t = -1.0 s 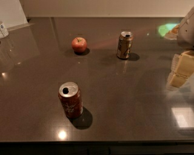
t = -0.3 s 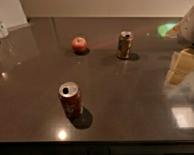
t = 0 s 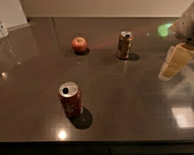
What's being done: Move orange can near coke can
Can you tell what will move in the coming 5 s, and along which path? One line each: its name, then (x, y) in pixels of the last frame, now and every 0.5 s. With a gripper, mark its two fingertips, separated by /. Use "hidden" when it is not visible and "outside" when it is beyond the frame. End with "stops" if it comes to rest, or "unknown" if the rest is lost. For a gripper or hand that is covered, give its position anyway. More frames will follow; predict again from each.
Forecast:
orange can: (125, 45) (125, 45) (125, 45) (125, 45) (125, 45) (125, 45) (125, 44) (122, 44) (119, 43) (118, 44) (117, 47)
robot gripper: (162, 78)/(169, 30) (149, 63)/(165, 24) (136, 51)/(159, 23) (128, 48)/(151, 24) (123, 47)/(144, 25) (121, 47)/(137, 29) (120, 45)/(124, 37) (117, 45)/(120, 35) (114, 45)/(118, 34) (113, 46)/(116, 34) (113, 49)/(116, 36)

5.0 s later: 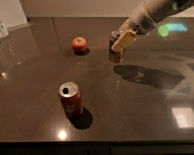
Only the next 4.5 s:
orange can: (117, 47) (116, 58) (113, 71) (109, 75) (107, 78) (102, 83) (98, 87) (96, 87) (95, 87) (94, 87)
robot gripper: (113, 49)/(116, 36) (113, 60)/(113, 46) (112, 74)/(110, 58) (108, 79)/(106, 62) (106, 82)/(103, 65) (102, 88)/(97, 70) (98, 92)/(91, 73) (97, 93)/(90, 74) (95, 94)/(88, 75) (101, 102)/(87, 68)

